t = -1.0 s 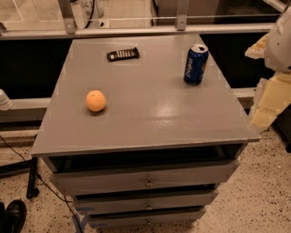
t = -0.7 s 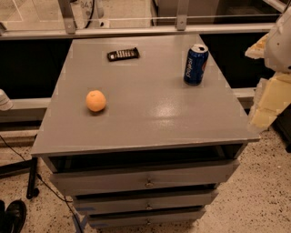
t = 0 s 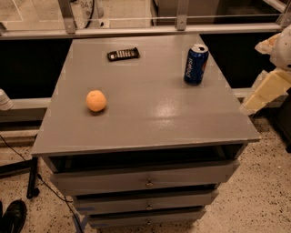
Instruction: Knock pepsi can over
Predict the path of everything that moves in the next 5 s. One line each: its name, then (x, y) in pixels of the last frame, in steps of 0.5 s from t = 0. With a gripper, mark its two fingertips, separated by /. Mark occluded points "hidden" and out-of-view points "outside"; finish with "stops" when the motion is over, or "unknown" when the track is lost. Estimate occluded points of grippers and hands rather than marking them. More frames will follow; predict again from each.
robot gripper: (243, 111)/(256, 48) (227, 91)/(249, 43) (211, 84)/(234, 44) (196, 80)/(218, 47) (184, 77)/(203, 46) (182, 69)/(196, 38) (183, 65)/(193, 33) (190, 67)/(200, 36) (205, 68)/(218, 37) (211, 71)/(228, 39) (206, 74)/(223, 45)

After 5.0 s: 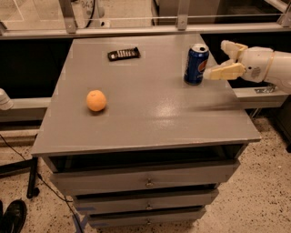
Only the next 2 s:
blue pepsi can: (196, 64) (192, 67) (178, 75) (165, 85) (167, 88)
robot gripper: (206, 74)/(223, 45) (192, 78)/(205, 47) (181, 84)/(188, 50) (181, 92)/(179, 54) (183, 98)/(178, 57)

